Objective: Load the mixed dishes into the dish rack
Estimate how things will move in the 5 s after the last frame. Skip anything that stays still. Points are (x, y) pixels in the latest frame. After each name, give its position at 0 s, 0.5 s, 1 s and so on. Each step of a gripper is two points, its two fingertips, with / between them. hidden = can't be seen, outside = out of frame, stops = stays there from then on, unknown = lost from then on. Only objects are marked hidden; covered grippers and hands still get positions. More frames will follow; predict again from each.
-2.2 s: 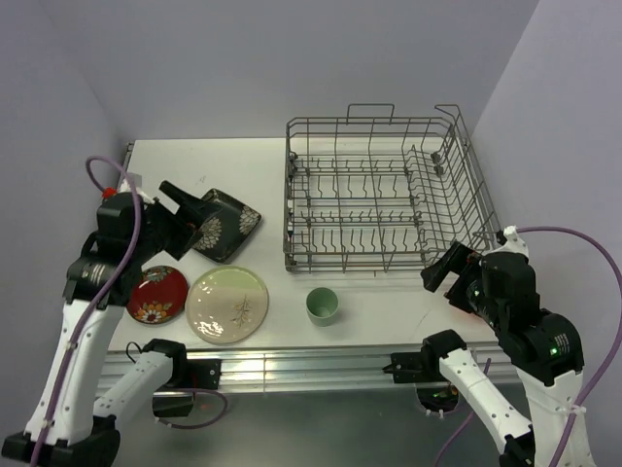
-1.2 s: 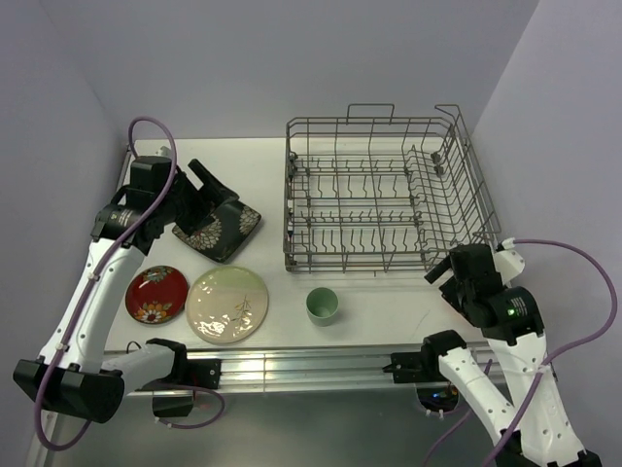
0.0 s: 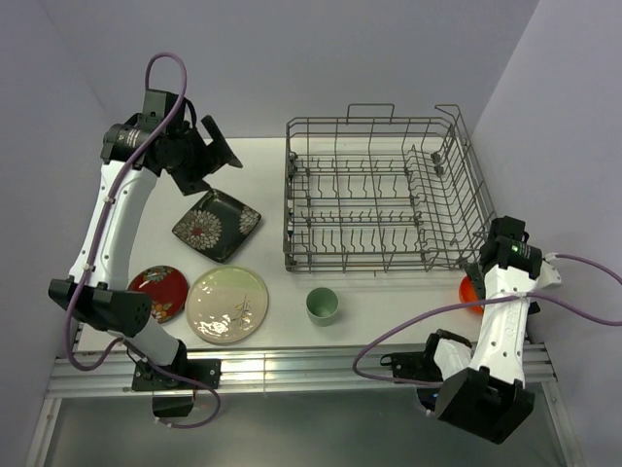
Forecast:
orange bowl: (479, 294) (479, 294) (478, 294) (474, 293) (470, 292) (468, 293) (450, 282) (425, 251) (377, 209) (332, 195) (318, 198)
robot's left gripper: (211, 186)/(240, 164) (193, 183)/(221, 162) (195, 182)/(222, 160) (195, 182)/(222, 161) (193, 183)/(221, 161) (196, 191)/(223, 170) (207, 196)/(234, 176) (218, 202)/(243, 181) (261, 180)/(284, 164) (273, 202)/(295, 185) (289, 206)/(310, 188)
robot's right gripper: (477, 289)/(492, 323) (470, 297)/(481, 329) (470, 292)/(478, 322) (467, 301)/(472, 331) (474, 314)/(474, 314) (474, 318)/(474, 318) (460, 311)/(460, 311) (446, 276)/(446, 276) (388, 206)/(388, 206) (351, 201)/(351, 201) (336, 198)/(336, 198)

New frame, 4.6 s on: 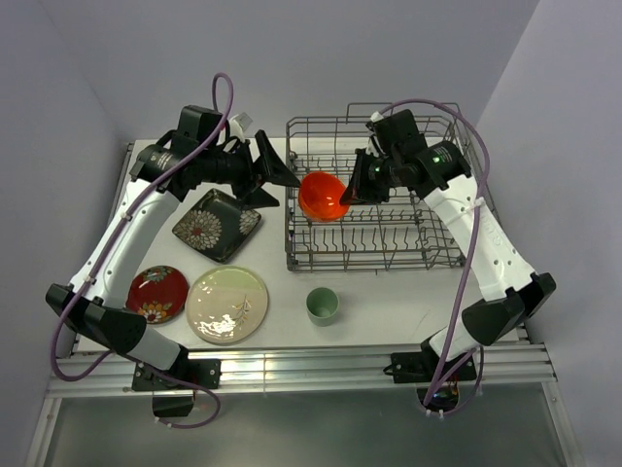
orange bowl: (324, 197) (316, 198) (320, 206) (316, 209) (310, 221) (302, 252) (302, 278) (306, 298) (306, 313) (302, 323) (299, 330)
robot's left gripper: (279, 202)/(300, 183) (293, 208)/(313, 192) (301, 216)/(302, 216) (301, 216)/(302, 216) (294, 227)/(294, 227) (289, 262)/(289, 262) (294, 293)/(294, 293) (292, 308)/(293, 308) (287, 324)/(288, 324) (288, 336)/(288, 335) (285, 340)/(286, 340)
robot's right gripper: (343, 202)/(343, 202) (335, 199)/(335, 199) (340, 199)/(340, 199) (336, 195)/(346, 193) (316, 209)/(353, 194) (300, 288)/(323, 248) (301, 311)/(314, 268) (307, 334)/(314, 290) (317, 340)/(320, 297) (312, 342)/(313, 301) (306, 354)/(307, 312)

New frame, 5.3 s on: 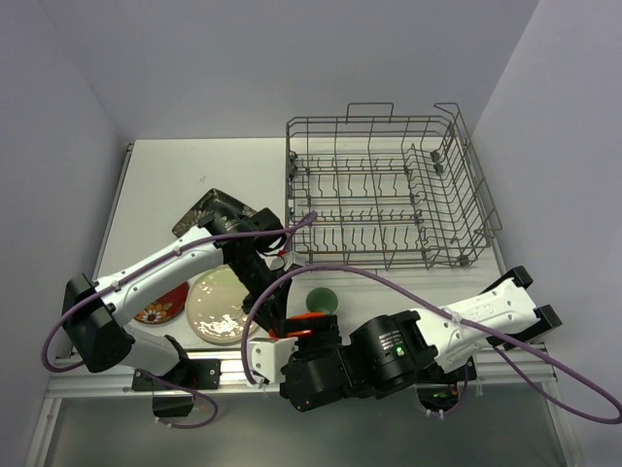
orange bowl: (298, 333) (298, 336) (299, 337) (303, 336) (311, 331) (322, 302) (345, 191) (343, 153) (347, 154) (355, 158) (358, 160)
robot's left gripper: (285, 340)/(285, 340) (284, 341)/(284, 341) (284, 342)/(284, 342) (287, 338)/(294, 336) (286, 332)/(301, 326) (256, 236)/(286, 219) (244, 206)/(269, 186) (246, 221)/(274, 208) (246, 219)/(275, 211) stops
robot's right gripper: (304, 357)/(304, 321) (303, 359)/(302, 326) (303, 361)/(302, 329) (302, 363)/(302, 355) (302, 358)/(302, 346) (304, 332)/(306, 321) (323, 183)/(330, 181) (329, 141)/(334, 144) (333, 143)/(337, 146) (343, 144)/(348, 147) (344, 148)/(349, 151)

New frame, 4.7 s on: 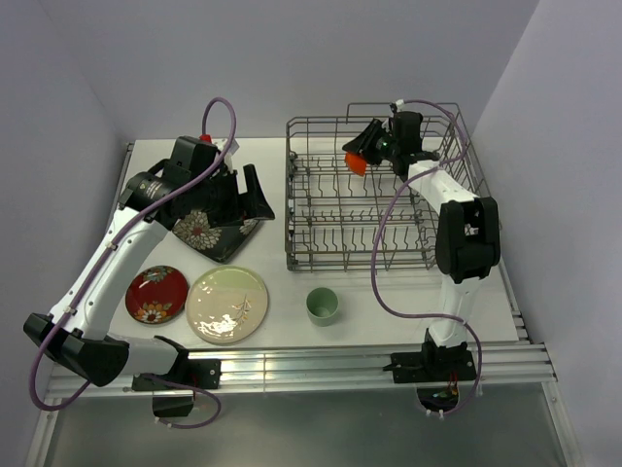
orange bowl: (358, 160) (358, 161) (361, 171) (364, 178) (364, 178) (364, 176) (365, 174) (362, 156) (350, 128) (343, 142) (338, 161)
robot's left gripper: (244, 222)/(273, 214) (244, 222)/(273, 214) (246, 226)/(275, 217) (249, 226)/(277, 216) (251, 226)/(279, 216) (253, 227)/(280, 217) (253, 227)/(281, 218) stops
robot's right gripper: (344, 147)/(348, 151) (344, 150)/(349, 153) (344, 159)/(357, 166) (349, 167)/(360, 172) (352, 168)/(364, 177) (355, 162)/(364, 170) (356, 165)/(356, 165) (356, 156)/(356, 156) (348, 117)/(348, 117) (343, 139)/(343, 139) (344, 153)/(344, 153)

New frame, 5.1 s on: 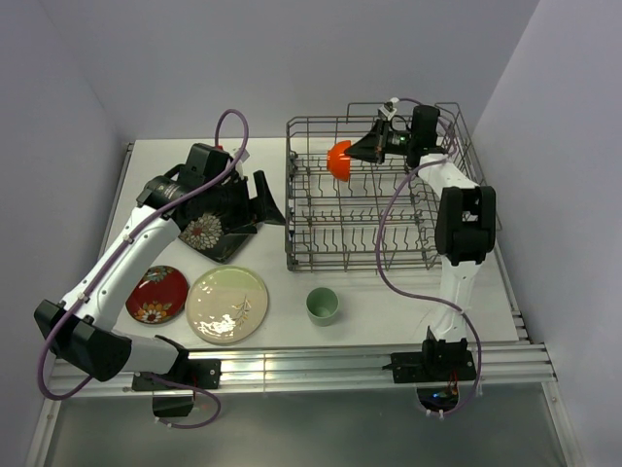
robot's left gripper: (257, 230)/(284, 220) (257, 232)/(284, 222) (257, 232)/(284, 223) (259, 233)/(286, 224) (261, 235)/(288, 226) (262, 236)/(289, 226) (262, 237)/(289, 228) (262, 238)/(290, 229) (278, 253)/(307, 249) (287, 285)/(317, 287) (294, 298)/(322, 301)
robot's right gripper: (344, 153)/(344, 153) (346, 151)/(346, 151) (350, 154)/(350, 154) (350, 148)/(350, 148) (350, 143)/(350, 143) (350, 144)/(350, 144) (348, 148)/(348, 148) (347, 149)/(349, 161) (347, 153)/(356, 165) (370, 160)/(389, 172) (374, 177)/(396, 186)

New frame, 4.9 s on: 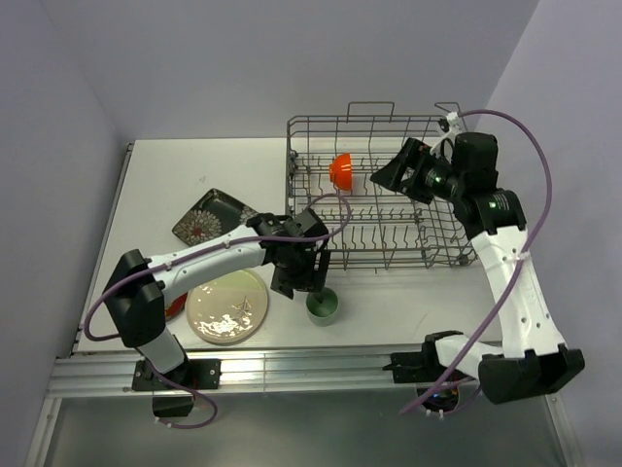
green cup: (322, 306) (318, 306) (313, 307) (333, 274) (333, 237) (325, 210) (319, 199) (312, 188) (308, 144) (321, 157) (324, 167)
robot's left gripper: (294, 297)/(322, 299) (295, 306)/(306, 308) (299, 308)/(300, 308) (318, 271)/(318, 271) (319, 233)/(320, 233) (304, 211)/(304, 211) (303, 203)/(303, 203) (296, 204)/(299, 199) (212, 218)/(238, 192) (202, 256)/(231, 233) (199, 265)/(229, 245)
robot's right gripper: (373, 176)/(395, 185) (373, 185)/(397, 193) (370, 187)/(395, 194) (351, 199)/(368, 206) (343, 186)/(335, 196) (341, 201)/(326, 208) (338, 199)/(324, 206) (334, 194)/(323, 200) (312, 151)/(318, 158) (317, 151)/(337, 158) (316, 165)/(339, 166)

